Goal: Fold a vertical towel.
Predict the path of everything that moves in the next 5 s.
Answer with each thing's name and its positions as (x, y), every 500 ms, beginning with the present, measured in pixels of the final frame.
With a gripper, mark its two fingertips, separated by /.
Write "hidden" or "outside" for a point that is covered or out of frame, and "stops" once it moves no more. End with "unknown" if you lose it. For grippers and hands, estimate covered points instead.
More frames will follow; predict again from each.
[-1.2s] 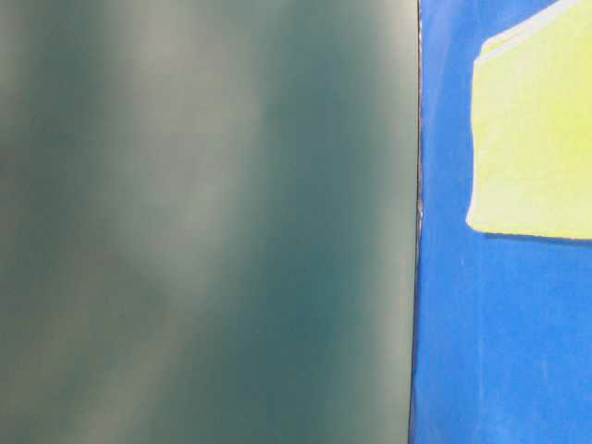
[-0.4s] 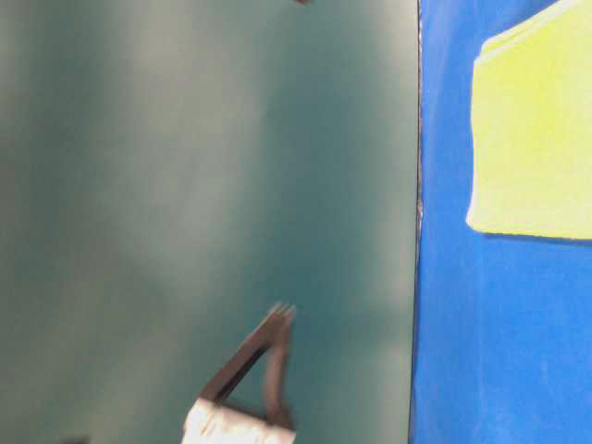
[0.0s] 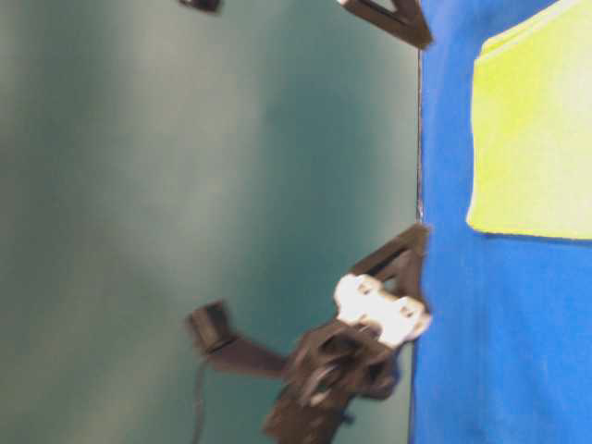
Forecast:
yellow towel: (536, 130) (536, 130) (536, 130) (523, 131) (506, 128) (488, 124) (495, 120) (534, 116) (551, 115) stops
left gripper: (427, 228)/(419, 226) (488, 213)/(481, 206) (487, 213)/(483, 208) (459, 215)/(455, 211) (429, 216)/(423, 211) (400, 215)/(394, 210) (421, 215)/(413, 209) (520, 213)/(511, 205) (587, 203)/(576, 193) (590, 218)/(574, 208) (462, 290)/(442, 270)
right gripper: (429, 44)/(424, 47) (494, 67)/(488, 72) (487, 62)/(482, 68) (452, 68)/(447, 73) (413, 59)/(408, 64) (377, 45)/(371, 49) (395, 22)/(390, 25) (489, 0)/(483, 1) (538, 0)/(528, 1) (540, 1)/(524, 0) outside

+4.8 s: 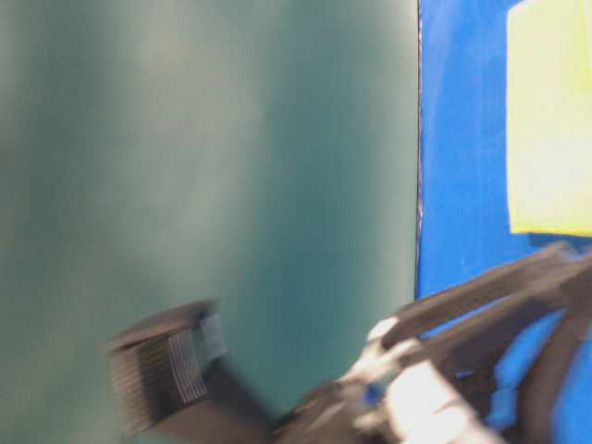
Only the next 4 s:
left gripper: (590, 257)/(563, 246) (265, 349)/(253, 325) (50, 438)/(36, 436) outside outside outside outside outside outside

